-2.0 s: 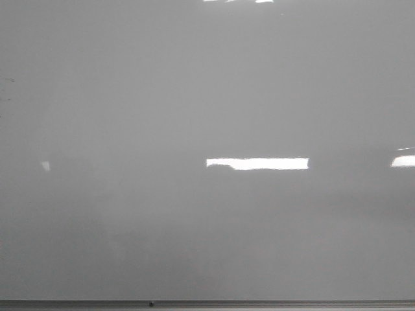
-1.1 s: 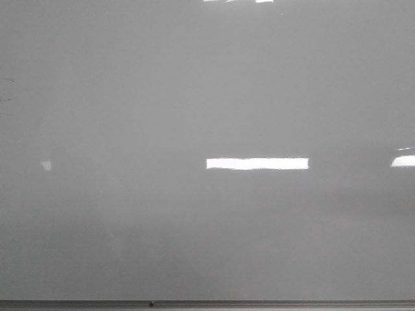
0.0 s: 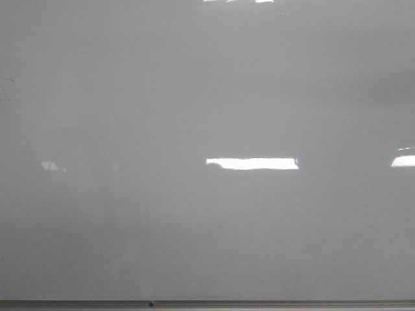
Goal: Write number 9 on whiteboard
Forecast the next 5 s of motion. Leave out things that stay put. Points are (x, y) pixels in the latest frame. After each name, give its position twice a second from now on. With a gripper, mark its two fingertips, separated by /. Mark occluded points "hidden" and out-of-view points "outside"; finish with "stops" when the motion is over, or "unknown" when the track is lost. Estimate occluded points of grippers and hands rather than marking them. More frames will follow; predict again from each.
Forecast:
black whiteboard marker with taped red piece: hidden hidden hidden hidden hidden hidden hidden hidden (16, 58) (91, 64) (128, 76)
left gripper: outside outside outside outside outside outside outside outside outside (63, 113)/(69, 99) (95, 131)/(104, 114)

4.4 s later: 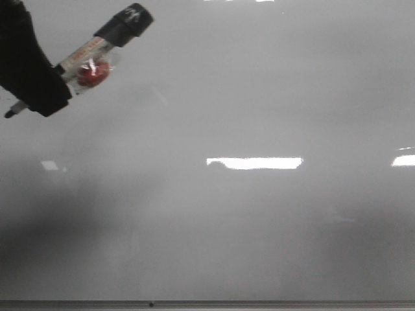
black whiteboard marker with taped red piece: (84, 62) (121, 74) (158, 85) (175, 94) (291, 46) (363, 8) (332, 13) (281, 27) (282, 36) (289, 104) (290, 105)
left gripper: (57, 110)/(63, 96) (89, 128)/(98, 111) (121, 146)/(132, 126) (137, 151)/(151, 130) outside outside outside outside outside outside outside
right gripper: outside outside (235, 93)/(217, 57) (238, 92)/(218, 57) outside (407, 10)/(397, 0) (364, 19)/(354, 6) (303, 33)/(295, 17) (304, 39)/(296, 24) (311, 105)/(302, 91) (328, 104)/(313, 82)

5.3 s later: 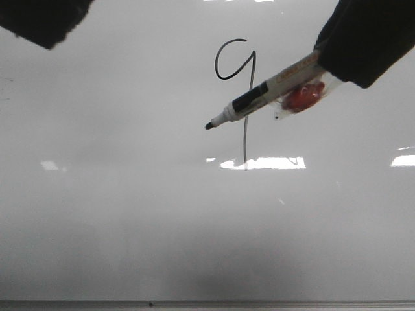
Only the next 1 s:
black whiteboard marker with taped red piece: (293, 80) (280, 66) (270, 56)
left gripper: (53, 45)/(73, 25) (160, 91)/(178, 67) (245, 127)/(261, 101)
right gripper: (342, 78)/(324, 48) (349, 63)/(321, 30) (353, 51)/(319, 16)

